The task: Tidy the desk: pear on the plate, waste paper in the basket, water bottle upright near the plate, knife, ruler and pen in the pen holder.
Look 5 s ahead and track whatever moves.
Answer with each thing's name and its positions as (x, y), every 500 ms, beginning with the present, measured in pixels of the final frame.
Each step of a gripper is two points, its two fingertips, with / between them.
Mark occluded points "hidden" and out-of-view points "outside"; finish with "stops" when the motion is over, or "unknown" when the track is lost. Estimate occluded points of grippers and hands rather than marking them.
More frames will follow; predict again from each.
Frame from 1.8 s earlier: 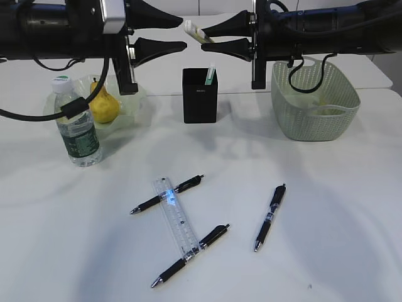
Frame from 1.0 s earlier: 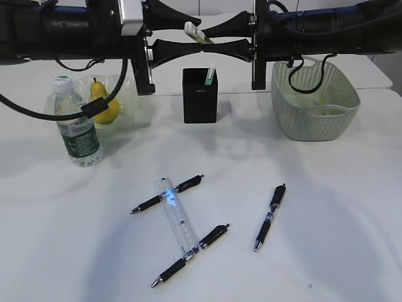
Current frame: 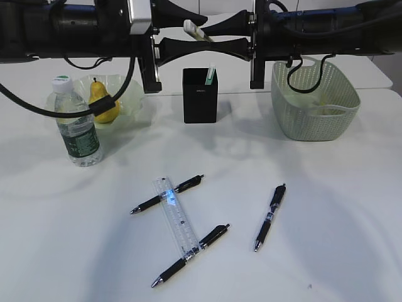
yellow utility knife: (199, 33) (199, 33) (199, 34) (199, 35) (199, 35) (199, 35) (199, 36) (199, 37) (198, 38) (198, 41) (196, 43)
robot's left gripper: (205, 22)/(208, 41) (205, 22)/(208, 41) (205, 23)/(208, 40) (205, 26)/(207, 37) (205, 26)/(206, 35) (205, 26)/(207, 36) (205, 27)/(206, 36) (204, 28)/(205, 36) (204, 28)/(205, 36) (203, 31)/(205, 40) (203, 32)/(204, 40)
robot's right gripper: (202, 36)/(202, 45) (202, 35)/(202, 45) (202, 35)/(202, 45) (202, 35)/(202, 45) (202, 36)/(202, 45) (202, 35)/(202, 45) (202, 34)/(202, 44) (202, 30)/(202, 49) (202, 30)/(202, 49) (202, 22)/(202, 52) (201, 27)/(203, 62)

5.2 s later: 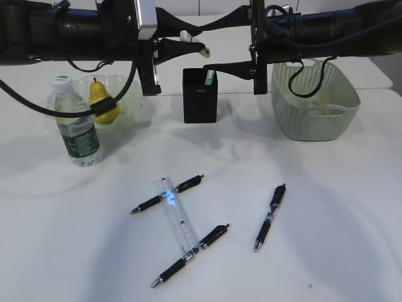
yellow utility knife: (195, 44) (190, 45) (188, 46) (187, 47) (185, 39) (184, 23) (187, 28) (191, 36) (191, 56) stops
robot's left gripper: (201, 32)/(202, 41) (196, 34)/(197, 42) (194, 34)/(196, 43) (193, 35)/(195, 43) (192, 33)/(194, 40) outside outside (189, 15)/(194, 18) (191, 33)/(195, 35) (189, 37)/(193, 39) (188, 34)/(192, 36)
robot's right gripper: (201, 32)/(204, 66) (214, 16)/(215, 51) (222, 40)/(228, 69) (227, 50)/(238, 66) (241, 51)/(255, 56) (255, 69)/(269, 69) (285, 66)/(304, 63) (306, 66)/(328, 63) (310, 67)/(332, 63) stops

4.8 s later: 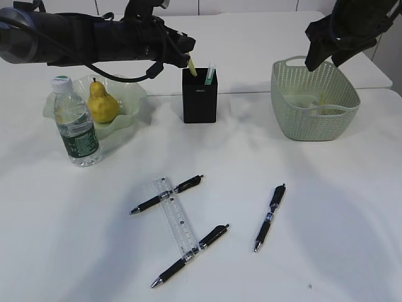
yellow utility knife: (190, 59) (191, 54) (192, 70) (192, 73) (191, 74) (191, 75) (196, 80) (200, 84) stops
robot's left gripper: (188, 37)/(193, 39) (189, 31)/(194, 34) (191, 48)/(195, 50) (191, 52)/(196, 54) (190, 52)/(195, 54) (190, 53)/(195, 54) (191, 53)/(201, 56) (188, 29)/(200, 32) outside outside (182, 21)/(188, 9)
robot's right gripper: (310, 67)/(333, 63) (310, 67)/(333, 63) (310, 67)/(333, 63) (310, 67)/(333, 63) (310, 67)/(333, 63) (309, 67)/(332, 63) (308, 67)/(331, 64) (308, 67)/(331, 64) (307, 66)/(331, 65) (304, 64)/(328, 65) (309, 44)/(335, 47)

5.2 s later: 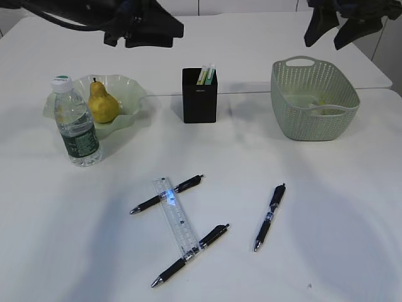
robot's left gripper: (173, 40)/(181, 32) (129, 66)/(141, 67) (83, 35)/(99, 35) outside outside outside stops
robot's right gripper: (307, 43)/(333, 46) (293, 41)/(319, 45) (262, 35)/(288, 37) (279, 75)/(307, 77) (280, 119)/(312, 119) (259, 171)/(292, 167) (253, 185)/(285, 179) (223, 181)/(253, 178) (167, 157)/(195, 161) (190, 195)/(219, 186) (176, 207)/(205, 196)

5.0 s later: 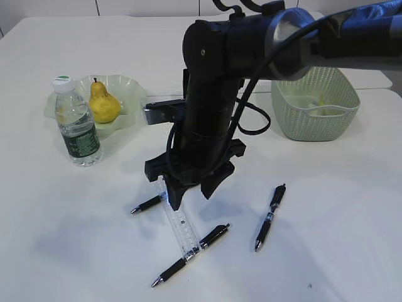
clear plastic ruler: (177, 218) (177, 218) (177, 218) (177, 218) (177, 218) (177, 218) (177, 218) (177, 218) (182, 215) (176, 207) (170, 199)
robot's right gripper: (175, 206)/(203, 196) (169, 206)/(197, 195) (163, 215)/(194, 203) (160, 219)/(191, 207) (158, 220)/(189, 208) (163, 222)/(193, 210) (165, 227)/(195, 214) (167, 229)/(196, 217) (176, 229)/(192, 222) (170, 220)/(186, 213) (165, 215)/(182, 208)

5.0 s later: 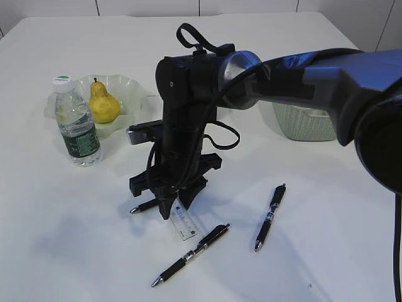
clear plastic ruler: (171, 201) (159, 167) (168, 92) (171, 53) (183, 42) (188, 24) (189, 20) (186, 28) (185, 33) (189, 36) (190, 39)
robot's right gripper: (165, 215)/(182, 208) (152, 182)/(169, 176) (169, 105)/(186, 99) (172, 62)/(189, 53) (182, 52)/(198, 44) (178, 32)/(193, 24) (186, 31)/(200, 25) (175, 50)/(188, 44) (182, 40)/(196, 35) (185, 45)/(198, 41) (188, 52)/(201, 48)

